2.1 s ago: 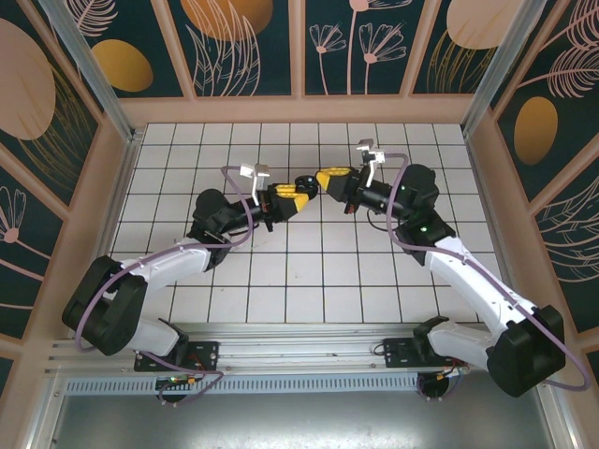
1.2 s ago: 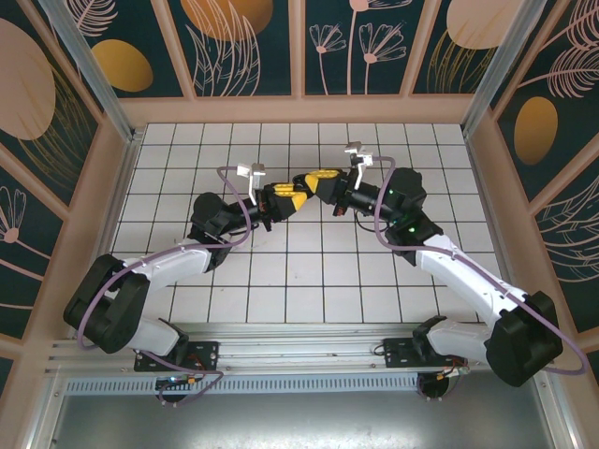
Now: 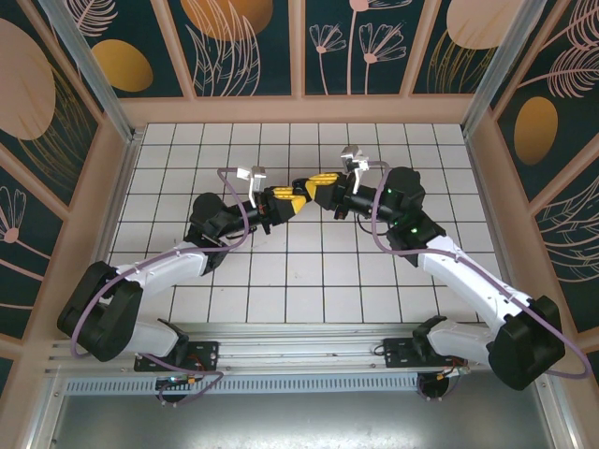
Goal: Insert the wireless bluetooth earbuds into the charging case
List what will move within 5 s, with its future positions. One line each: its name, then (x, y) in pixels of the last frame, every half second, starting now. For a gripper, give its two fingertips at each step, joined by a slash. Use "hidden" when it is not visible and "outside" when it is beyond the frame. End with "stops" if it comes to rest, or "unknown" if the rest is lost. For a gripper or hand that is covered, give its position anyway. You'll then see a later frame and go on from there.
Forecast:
black charging case: (302, 190) (301, 188) (301, 185) (306, 185) (311, 195) (314, 199) (316, 201) (316, 202) (315, 202) (313, 189) (312, 183)
black earbud: (305, 185) (304, 184) (306, 181) (311, 182) (315, 192) hidden hidden hidden hidden hidden hidden
robot's left gripper: (302, 195)/(303, 197) (300, 194)/(301, 196) (299, 192)/(301, 195) (307, 185)/(308, 189) (310, 198)/(311, 202) (311, 206)/(313, 209) (314, 206)/(315, 209) (315, 203)/(316, 206) (313, 207)/(315, 209) (310, 192)/(311, 194) (310, 187)/(310, 189)
robot's right gripper: (308, 185)/(310, 182) (308, 187)/(311, 182) (312, 191)/(320, 181) (339, 171)/(352, 168) (343, 173)/(353, 178) (317, 179)/(326, 185) (301, 185)/(309, 190) (301, 186)/(309, 188) (323, 171)/(331, 169) (341, 189)/(349, 184) (322, 194)/(326, 189)

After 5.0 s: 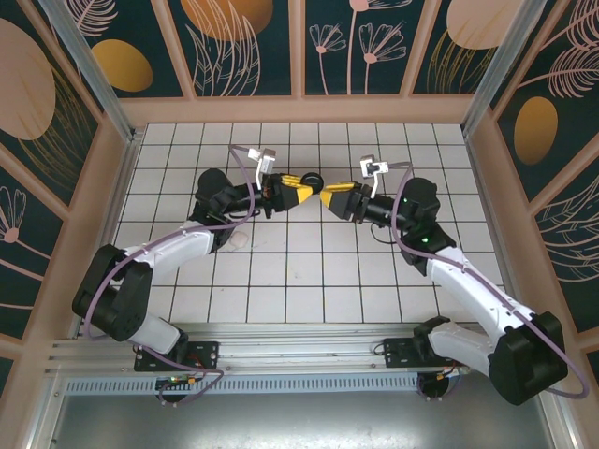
black charging case: (312, 183) (311, 183) (311, 184) (314, 186) (330, 182) (336, 201) (334, 213) (335, 214) (335, 214) hidden hidden
white charging case: (239, 240) (239, 240) (239, 240) (239, 240) (239, 240) (239, 240) (239, 240) (239, 240) (239, 240) (244, 242) (258, 246)
robot's left gripper: (310, 186)/(310, 189) (310, 188)/(310, 190) (310, 187)/(310, 189) (310, 193)/(309, 195) (290, 181)/(302, 191) (245, 185)/(273, 192) (238, 200)/(268, 205) (232, 205)/(262, 204) (225, 227)/(250, 221) (237, 235)/(256, 228) (257, 243)/(277, 237)
robot's right gripper: (322, 194)/(326, 189) (319, 189)/(322, 186) (316, 187)/(318, 184) (311, 187)/(312, 185) (341, 171)/(343, 171) (334, 201)/(337, 202) (333, 208)/(340, 212) (339, 197)/(350, 201) (304, 212)/(316, 214) (305, 216)/(316, 218) (308, 219)/(319, 221)

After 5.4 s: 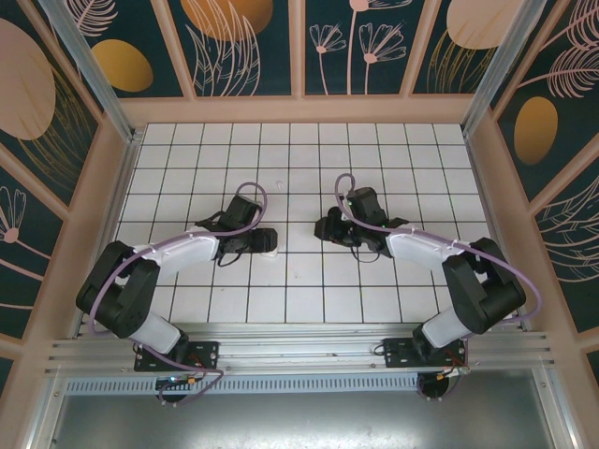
white charging case: (269, 250) hidden hidden hidden (285, 218) (284, 216) (289, 213) (309, 196) (307, 200) stops
robot's left gripper: (252, 239)/(272, 240) (260, 253)/(281, 254) (263, 251)/(275, 251) (275, 225)/(286, 229) (281, 216)/(290, 223) (284, 215)/(292, 222) (283, 212)/(296, 223) (281, 195)/(294, 212) (298, 203)/(303, 221) (306, 206)/(307, 219) (305, 205)/(306, 217)
robot's right gripper: (316, 230)/(327, 233) (316, 229)/(327, 232) (314, 227)/(324, 230) (310, 212)/(319, 217) (297, 207)/(306, 208) (287, 217)/(296, 217) (290, 215)/(293, 214) (312, 196)/(314, 195) (315, 201)/(316, 198) (311, 205)/(312, 202) (310, 206)/(312, 203)

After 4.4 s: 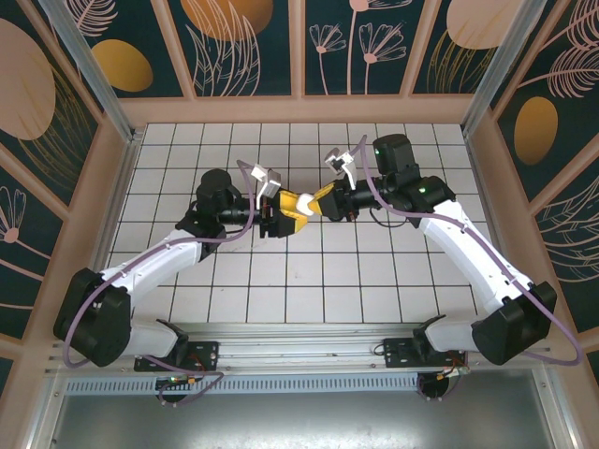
white charging case: (306, 204) (305, 205) (304, 206) (303, 208) (303, 209) (302, 208) (298, 206) (284, 203) (271, 204) (259, 205) (249, 207)
robot's left gripper: (305, 205)/(307, 219) (305, 205)/(306, 217) (305, 206)/(306, 216) (305, 206)/(306, 214) (305, 206)/(305, 215) (305, 210)/(305, 214) (297, 211)/(298, 215) (283, 206)/(285, 209) (259, 208)/(263, 212) (253, 210)/(257, 213) (249, 212)/(253, 215)
robot's right gripper: (311, 205)/(313, 202) (310, 206)/(312, 203) (310, 207)/(311, 204) (308, 209)/(309, 206) (308, 209)/(308, 207) (307, 209)/(308, 206) (307, 191)/(315, 185) (305, 180)/(314, 178) (276, 181)/(283, 182) (269, 173)/(276, 174) (241, 196)/(247, 197)

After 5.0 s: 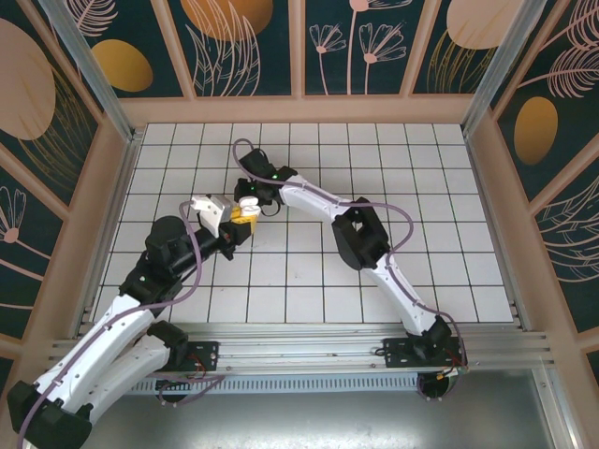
white charging case: (249, 207) (247, 209) (245, 210) (246, 211) (261, 212) (262, 212) (263, 212) (264, 212) (264, 212) (265, 212) (270, 212)
white earbud: (238, 203) hidden hidden hidden hidden (316, 234) (316, 234) hidden hidden hidden hidden
robot's left gripper: (249, 212)/(253, 215) (246, 214)/(250, 217) (244, 214)/(248, 218) (245, 216)/(249, 219) (261, 216)/(264, 220) (263, 216)/(266, 219) (263, 216)/(267, 220) (263, 217)/(267, 220) (263, 217)/(267, 220) (264, 220)/(267, 223) (269, 218)/(272, 221)
robot's right gripper: (240, 196)/(247, 197) (238, 196)/(246, 197) (240, 202)/(244, 202) (266, 207)/(267, 207) (314, 229)/(320, 229) (306, 214)/(316, 215) (308, 222)/(318, 221) (311, 232)/(321, 230) (313, 235)/(320, 233) (314, 233)/(316, 232) (312, 214)/(313, 213)

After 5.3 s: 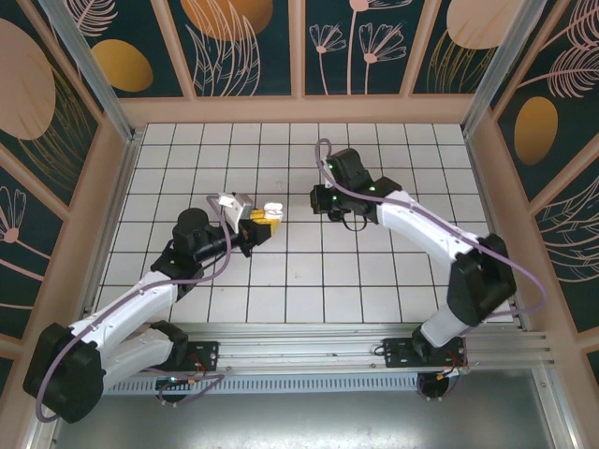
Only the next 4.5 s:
white earbud: hidden hidden (274, 188) (272, 195) (270, 198) (270, 199) stops
robot's left gripper: (273, 216)/(276, 220) (280, 211)/(283, 215) (279, 208)/(281, 212) (279, 208)/(281, 211) (277, 206)/(280, 210) (277, 206)/(279, 209) (276, 206)/(278, 210) (274, 205)/(277, 209) (273, 203)/(275, 206) (273, 209)/(275, 212)
robot's right gripper: (314, 200)/(314, 200) (300, 182)/(301, 182) (280, 189)/(280, 188) (276, 197)/(277, 196) (274, 199)/(275, 199) (273, 201)/(277, 198) (272, 202)/(277, 198) (274, 203)/(280, 197) (278, 192)/(284, 187) (292, 161)/(300, 161)

